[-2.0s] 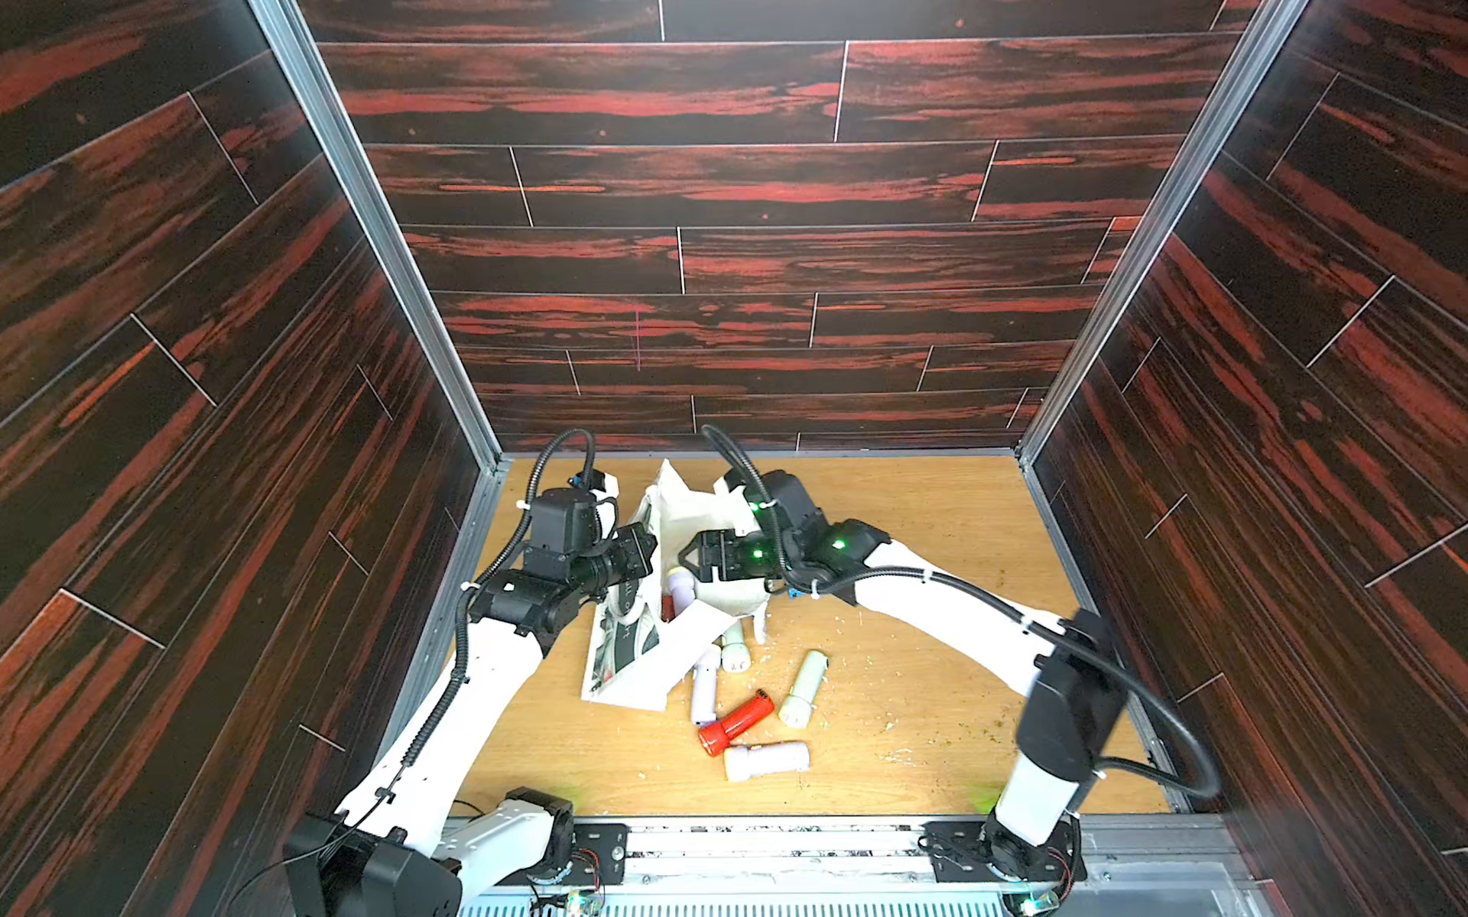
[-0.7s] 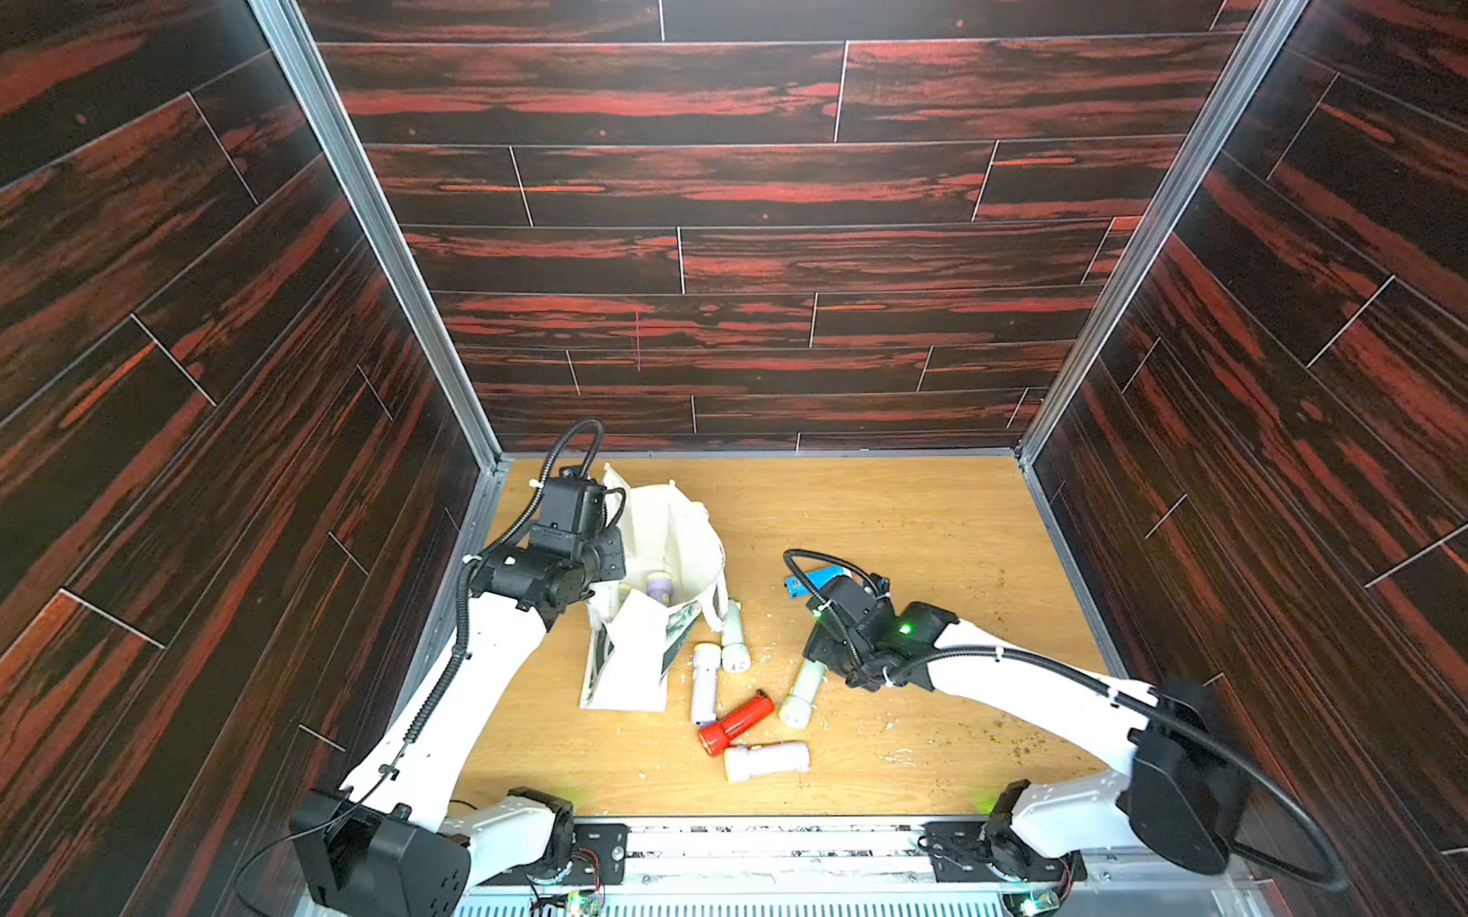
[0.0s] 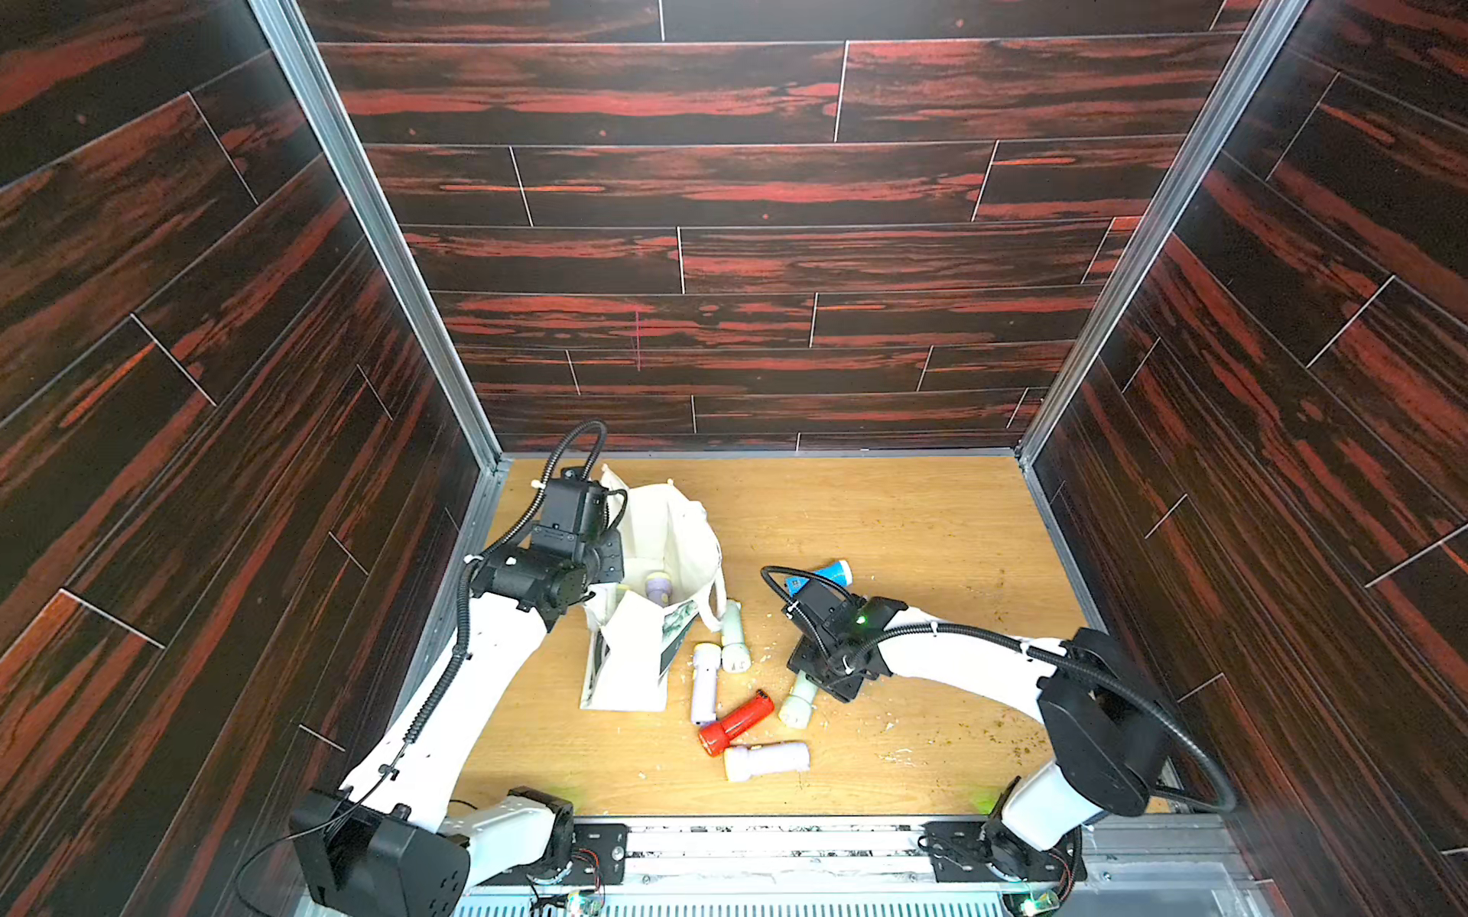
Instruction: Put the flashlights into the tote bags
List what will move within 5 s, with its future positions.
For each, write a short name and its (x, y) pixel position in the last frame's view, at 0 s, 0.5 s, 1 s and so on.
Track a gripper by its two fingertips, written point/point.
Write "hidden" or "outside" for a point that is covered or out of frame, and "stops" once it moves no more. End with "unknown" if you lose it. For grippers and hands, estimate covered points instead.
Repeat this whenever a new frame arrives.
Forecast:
pale green flashlight: (803, 688) (803, 688) (803, 688) (803, 688) (816, 658) (815, 622) (796, 576) (759, 545) (724, 542) (709, 560) (699, 573)
robot's left gripper: (596, 550)/(596, 550) (597, 550)/(597, 550) (597, 550)/(597, 550) (598, 550)/(598, 550) (608, 550)/(608, 550) (629, 546)/(629, 546) (651, 544)/(651, 543) (666, 544)/(666, 544) stops
robot's right gripper: (798, 667)/(828, 685) (800, 670)/(824, 685) (800, 672)/(821, 685) (800, 672)/(819, 684) (815, 639)/(833, 651) (811, 590)/(830, 600) (788, 559)/(807, 561) (742, 523)/(761, 522) (704, 535)/(723, 532) (693, 566)/(710, 564) (681, 581)/(698, 578)

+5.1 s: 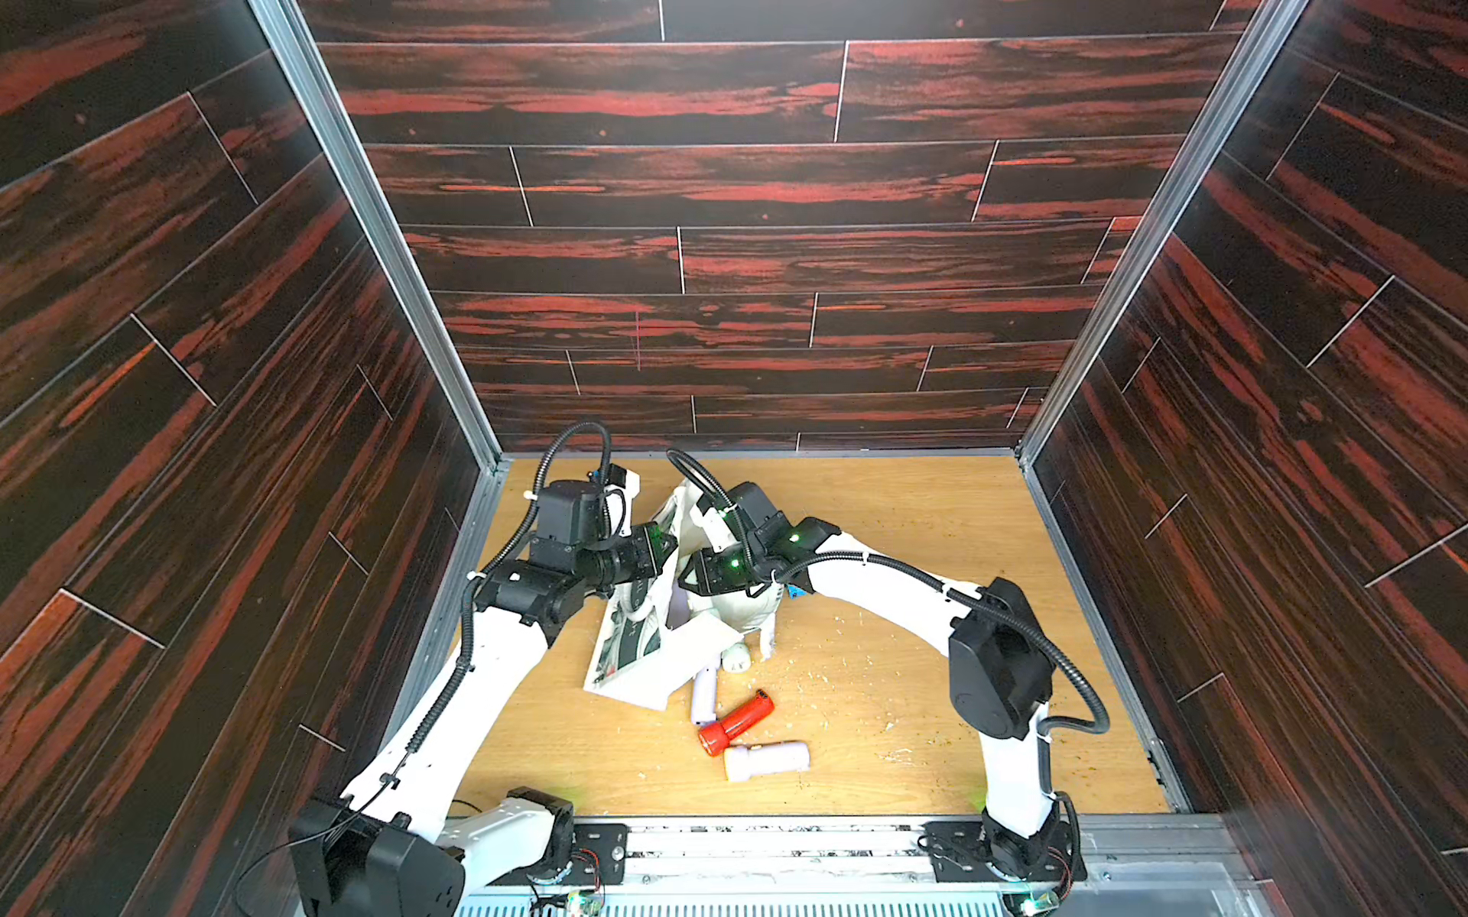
pale green flashlight: (697, 575) (693, 585) (690, 591) (690, 594) (690, 596) (693, 599) (693, 601) (690, 601) stops
robot's left gripper: (676, 542)/(676, 542) (675, 542)/(675, 542) (674, 542)/(674, 541) (674, 541)/(674, 541) (673, 542)/(673, 542) (669, 543)/(669, 543) (649, 546)/(649, 546) (634, 548)/(634, 548) (618, 549)/(619, 549) stops
robot's right gripper: (681, 583)/(697, 580) (678, 590)/(696, 589) (678, 595)/(696, 596) (678, 598)/(695, 599) (673, 597)/(699, 599) (673, 585)/(707, 586) (702, 551)/(734, 545) (755, 585)/(787, 577) (792, 575)/(830, 585) (806, 567)/(840, 592) (796, 565)/(823, 590)

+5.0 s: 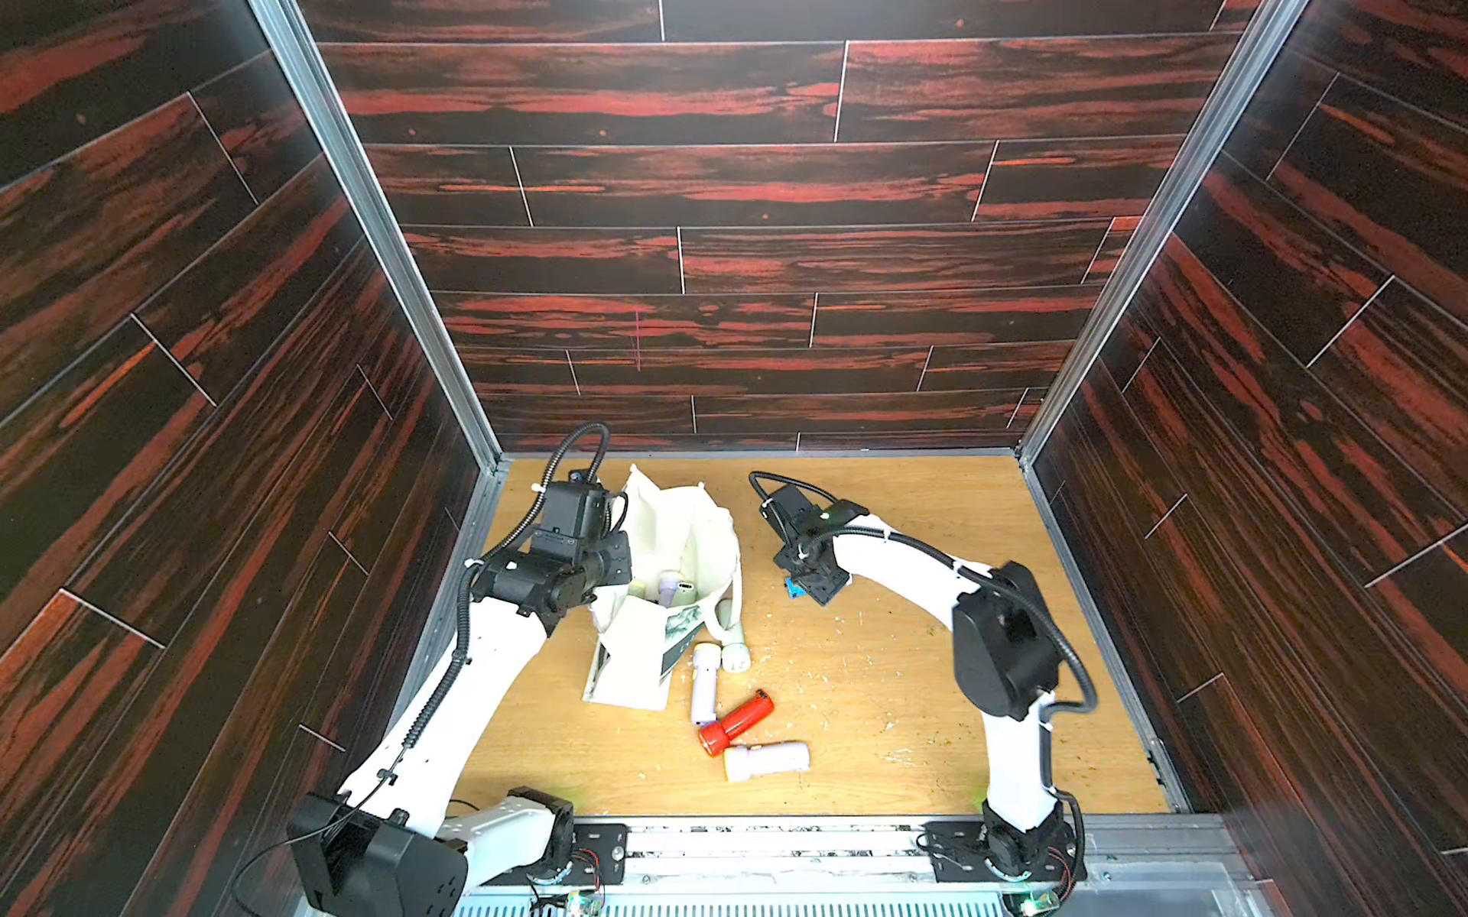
blue flashlight: (817, 580) (817, 580) (817, 580) (817, 580) (817, 580) (819, 580) hidden (840, 543) (788, 531) (725, 541) (704, 566)
robot's left gripper: (609, 552)/(609, 552) (610, 553)/(610, 553) (610, 553)/(610, 553) (610, 553)/(610, 553) (610, 554)/(610, 554) (614, 553)/(614, 553) (632, 548)/(632, 548) (655, 542)/(655, 542) (664, 541)/(664, 541) stops
robot's right gripper: (796, 565)/(823, 590) (795, 576)/(819, 599) (793, 577)/(815, 597) (793, 580)/(813, 598) (796, 586)/(811, 599) (805, 589)/(820, 601) (832, 571)/(849, 583) (816, 564)/(833, 571) (767, 551)/(783, 551) (719, 573)/(735, 569) (703, 598)/(719, 593)

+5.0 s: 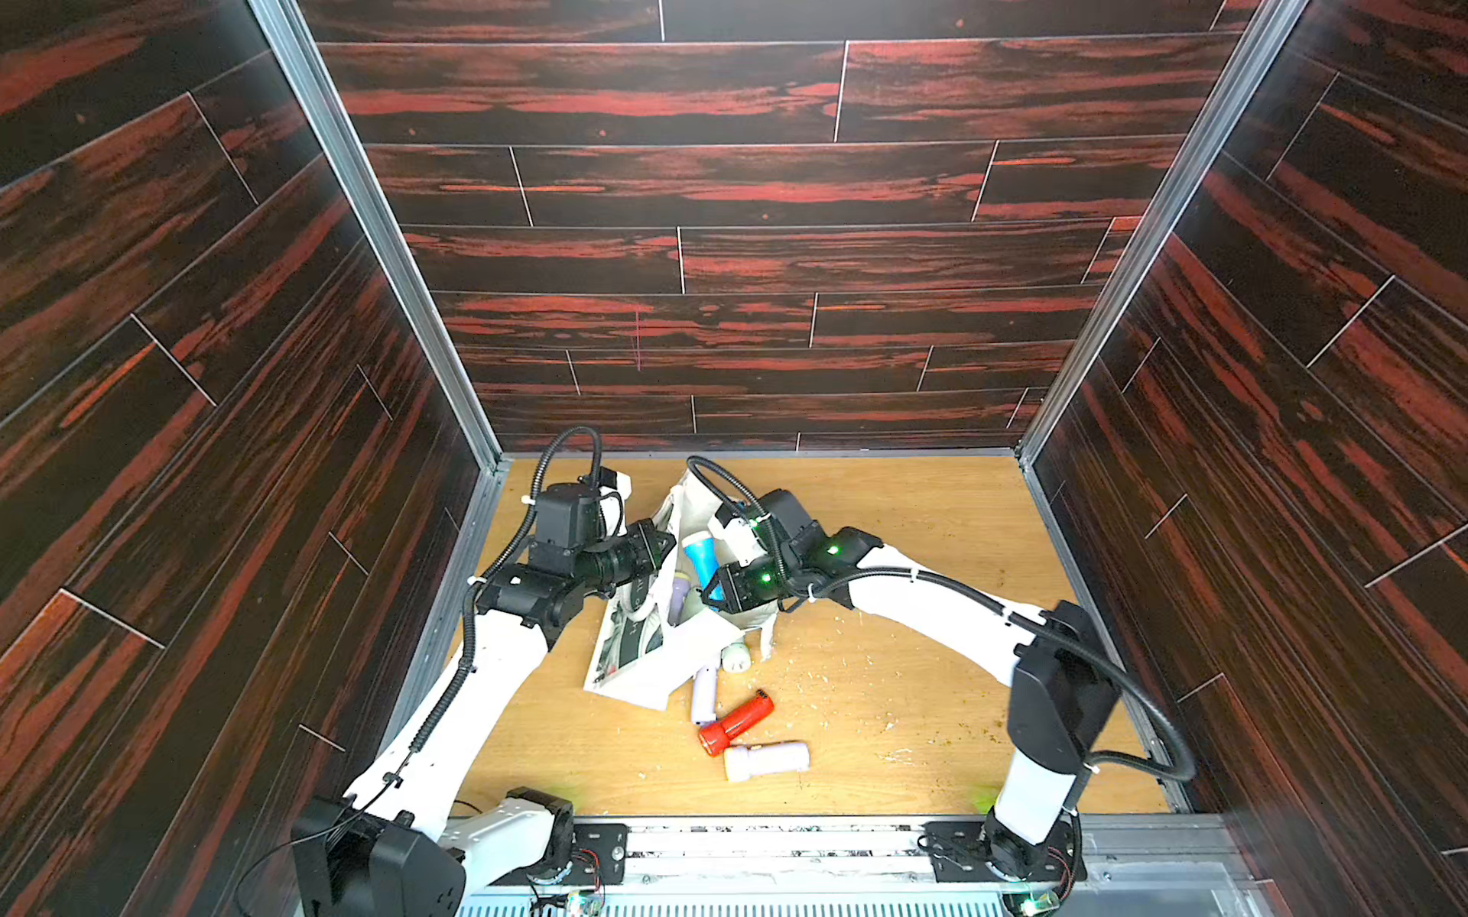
robot's left gripper: (674, 540)/(674, 540) (676, 540)/(676, 540) (676, 540)/(676, 540) (676, 540)/(676, 540) (675, 540)/(676, 540) (675, 540)/(675, 540) (663, 543)/(664, 543) (646, 547)/(647, 547) (628, 548)/(628, 548) (612, 550)/(612, 550) (608, 551)/(608, 551)
robot's right gripper: (703, 598)/(719, 593) (693, 611)/(709, 607) (688, 616)/(704, 613) (687, 621)/(704, 619) (685, 622)/(708, 619) (679, 618)/(713, 613) (681, 577)/(717, 569) (718, 573)/(754, 561) (758, 628)/(793, 613) (763, 718)/(788, 698) (766, 761)/(789, 736)

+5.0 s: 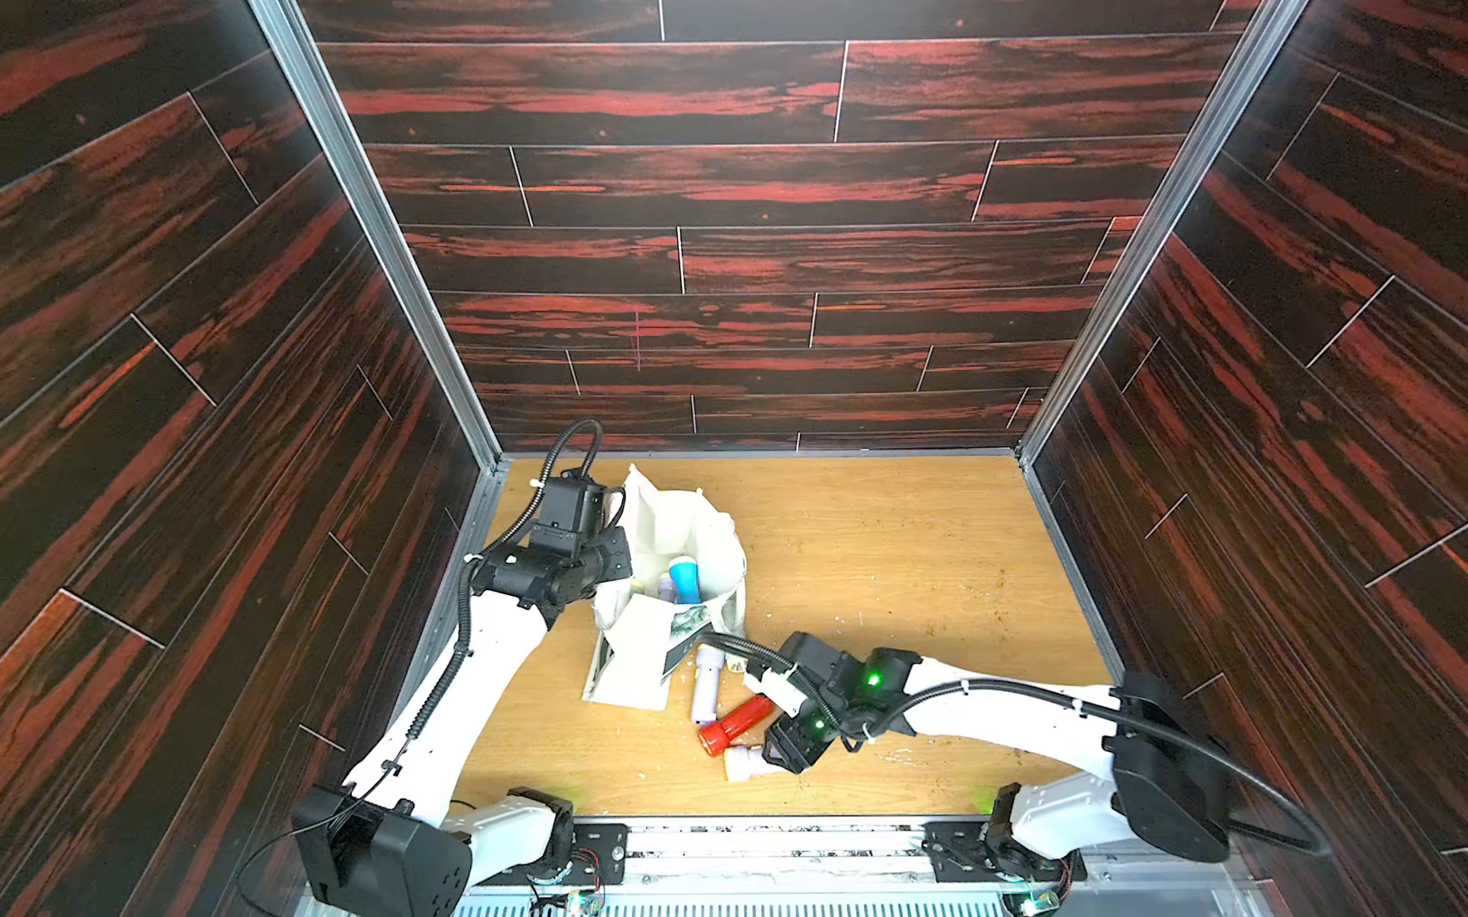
pale lilac flashlight: (766, 759) (766, 759) (767, 755) (768, 750) (770, 745) (773, 736) (790, 689) (814, 621) (777, 576) (726, 557) (705, 570)
robot's left gripper: (608, 551)/(608, 551) (608, 551)/(608, 551) (608, 551)/(608, 551) (608, 551)/(608, 551) (608, 551)/(609, 551) (609, 551)/(609, 551) (618, 549)/(618, 549) (640, 547)/(640, 547) (657, 542)/(657, 542) (667, 542)/(667, 542) (669, 543)/(670, 543)
robot's right gripper: (766, 760)/(789, 736) (765, 766)/(788, 738) (770, 776)/(791, 749) (775, 776)/(793, 751) (780, 771)/(793, 753) (781, 765)/(794, 746) (788, 716)/(804, 700) (813, 652)/(833, 644) (761, 594)/(781, 589) (716, 577)/(734, 572) (699, 592)/(716, 587)

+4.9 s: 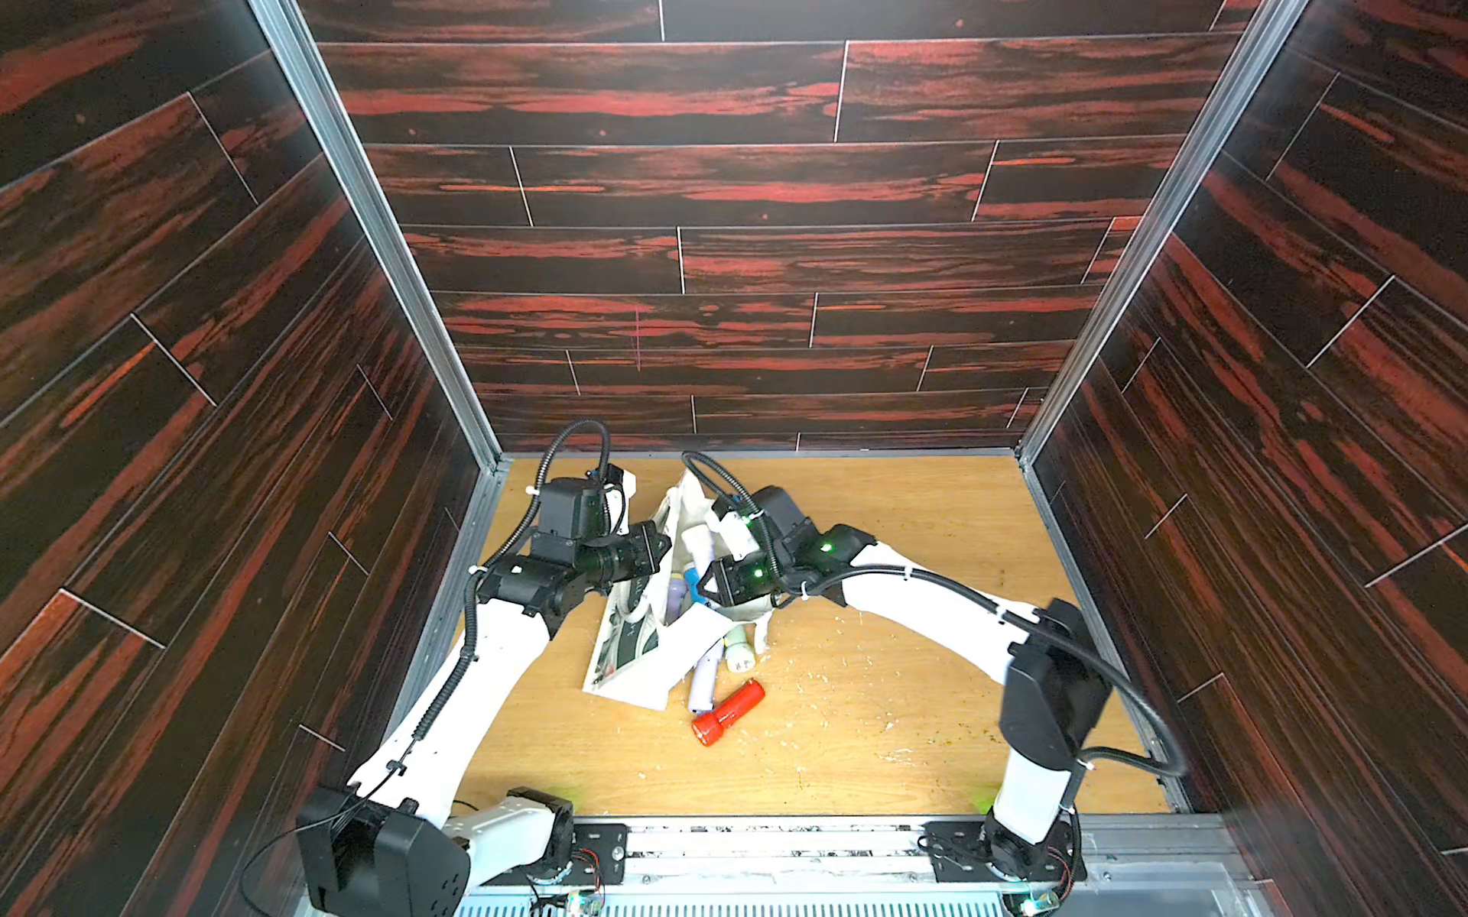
cream tote bag: (679, 589) (679, 589) (676, 589) (673, 589) (672, 589) (672, 589) (672, 589) (665, 591) (654, 594) (643, 598) (634, 600)
blue flashlight: (700, 591) hidden hidden hidden hidden (695, 589) (693, 589) (689, 587) (674, 583) (657, 578) (646, 578)
pale lilac flashlight: (707, 569) (698, 581) (692, 587) (685, 589) (678, 593) (673, 598) (667, 602) (658, 601) (640, 601) (621, 601) (605, 603)
robot's left gripper: (669, 543)/(669, 543) (670, 543)/(670, 543) (671, 543)/(671, 543) (670, 544)/(670, 544) (669, 544)/(669, 544) (669, 544)/(669, 544) (657, 549)/(657, 549) (635, 549)/(635, 549) (602, 551)/(602, 551) (570, 556)/(570, 556) (558, 561)/(558, 561)
robot's right gripper: (700, 589)/(717, 584) (693, 605)/(710, 601) (687, 612)/(704, 609) (684, 614)/(701, 611) (681, 614)/(703, 612) (674, 615)/(710, 612) (671, 590)/(715, 583) (702, 565)/(743, 552) (755, 619)/(787, 613) (742, 625)/(770, 622) (728, 611)/(749, 608)

